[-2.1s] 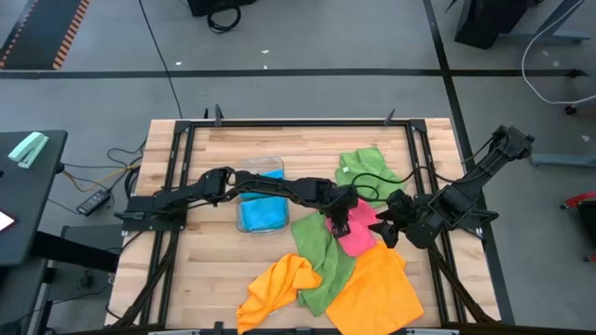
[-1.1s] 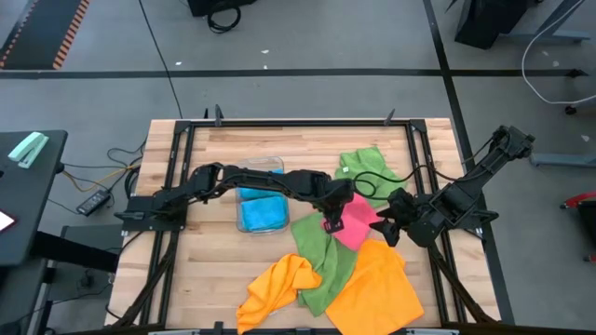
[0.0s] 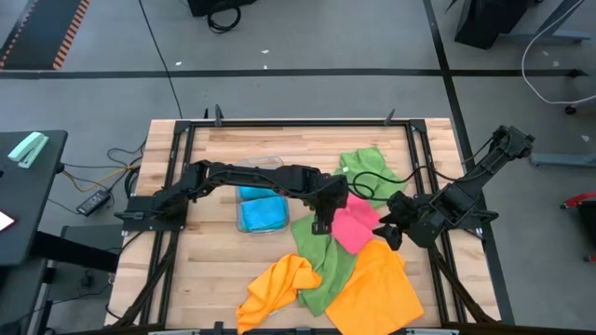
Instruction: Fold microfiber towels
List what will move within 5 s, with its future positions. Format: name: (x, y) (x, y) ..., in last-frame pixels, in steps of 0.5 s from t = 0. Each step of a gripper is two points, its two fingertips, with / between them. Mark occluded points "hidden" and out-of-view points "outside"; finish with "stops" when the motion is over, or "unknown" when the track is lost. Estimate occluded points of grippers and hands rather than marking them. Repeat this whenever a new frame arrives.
robot's left gripper: (333, 206)/(333, 218) (332, 214)/(332, 223) (326, 217)/(325, 225) (320, 223)/(318, 229) (317, 214)/(315, 219) (317, 214)/(315, 218) (318, 213)/(313, 223) (325, 212)/(315, 225) (332, 219)/(323, 230) (337, 215)/(327, 225) (335, 222)/(325, 231)
robot's right gripper: (373, 232)/(380, 221) (375, 233)/(382, 222) (368, 229)/(378, 222) (358, 245)/(368, 239) (361, 230)/(371, 219) (368, 233)/(378, 220) (365, 229)/(375, 216) (368, 226)/(376, 211) (384, 244)/(389, 228) (387, 250)/(394, 234) (387, 249)/(393, 234)

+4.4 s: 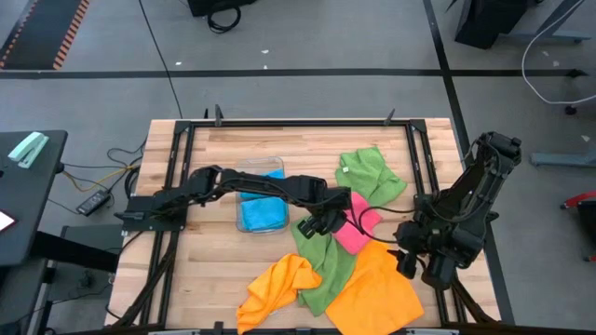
robot's left gripper: (338, 215)/(328, 225) (335, 223)/(325, 233) (336, 216)/(326, 225) (335, 216)/(330, 221) (331, 223)/(329, 225) (330, 222)/(330, 223) (330, 208)/(330, 209) stops
robot's right gripper: (388, 250)/(394, 234) (387, 249)/(393, 234) (386, 249)/(393, 234) (386, 248)/(392, 233) (385, 248)/(392, 233) (378, 241)/(386, 227) (364, 241)/(371, 227) (351, 229)/(359, 217) (348, 229)/(359, 213) (346, 227)/(357, 212) (332, 229)/(345, 213)

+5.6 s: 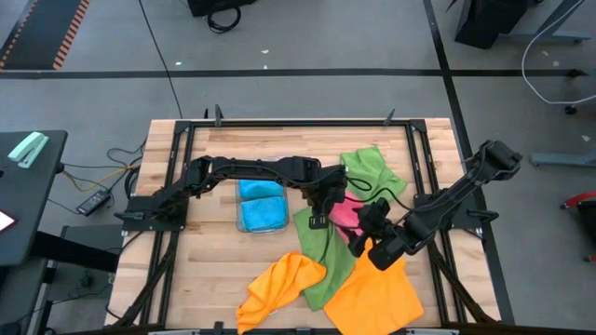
robot's left gripper: (329, 212)/(329, 213) (329, 212)/(329, 213) (329, 212)/(329, 213) (329, 212)/(329, 213) (325, 220)/(325, 222) (324, 211)/(323, 221) (322, 187)/(323, 199) (321, 187)/(323, 196) (321, 196)/(321, 204) stops
robot's right gripper: (340, 226)/(353, 209) (336, 234)/(348, 216) (339, 235)/(349, 220) (346, 238)/(349, 233) (346, 229)/(348, 227) (342, 238)/(342, 235) (345, 231)/(346, 229) (345, 233)/(346, 231) (350, 223)/(351, 221) (358, 219)/(359, 218) (362, 220)/(363, 220)

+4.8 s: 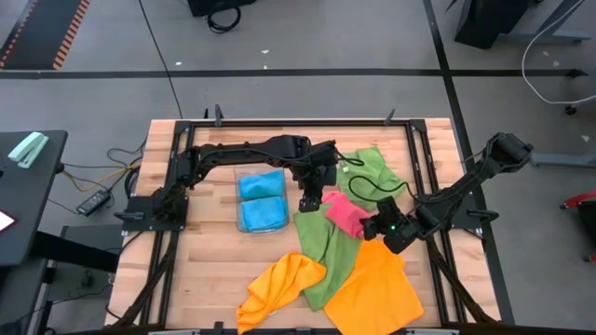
robot's left gripper: (321, 196)/(321, 203) (321, 197)/(321, 204) (323, 203)/(322, 210) (327, 203)/(327, 210) (327, 204)/(327, 210) (327, 204)/(327, 210) (327, 204)/(327, 210) (333, 208)/(331, 215) (353, 214)/(346, 227) (357, 209)/(345, 224) (359, 199)/(350, 213)
robot's right gripper: (360, 220)/(361, 219) (363, 219)/(365, 219) (361, 223)/(370, 222) (361, 224)/(372, 222) (364, 226)/(375, 224) (365, 226)/(376, 223) (367, 227)/(379, 224) (368, 225)/(377, 220) (375, 221)/(384, 220) stops

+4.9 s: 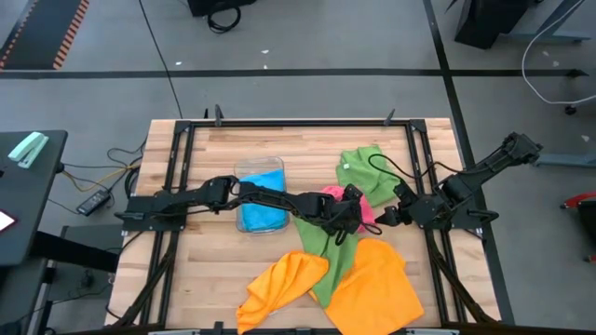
pink microfiber towel: (355, 211) (357, 210) (358, 210) (358, 210) (358, 210) (355, 208) (349, 203) (326, 192) (299, 191) (287, 204) (267, 207)
robot's left gripper: (358, 200)/(348, 214) (364, 200)/(358, 211) (361, 204)/(353, 216) (361, 199)/(352, 213) (362, 198)/(354, 211) (362, 204)/(360, 208) (356, 198)/(356, 200) (334, 184)/(335, 186) (300, 181)/(301, 183) (289, 195)/(290, 197) (262, 198)/(263, 201)
robot's right gripper: (375, 221)/(384, 219) (376, 221)/(384, 219) (388, 207)/(397, 203) (386, 210)/(396, 205) (386, 212)/(396, 208) (386, 212)/(396, 208) (387, 212)/(396, 207) (387, 207)/(397, 201) stops

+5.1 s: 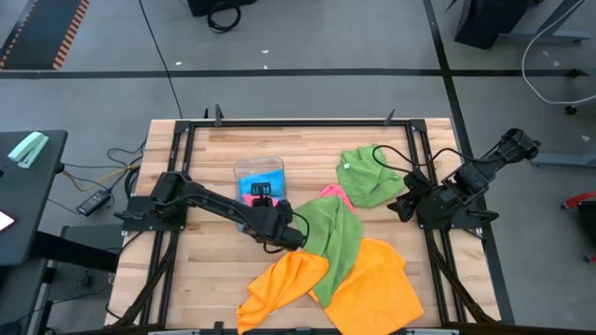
pink microfiber towel: (263, 207) (264, 206) (264, 212) (262, 226) stops
robot's left gripper: (263, 200)/(263, 203) (266, 200)/(266, 202) (263, 209)/(263, 212) (269, 213)/(269, 226) (272, 218)/(272, 230) (266, 220)/(266, 239) (267, 216)/(268, 235) (268, 218)/(268, 236) (267, 218)/(267, 236) (262, 221)/(261, 233) (262, 232)/(262, 233)

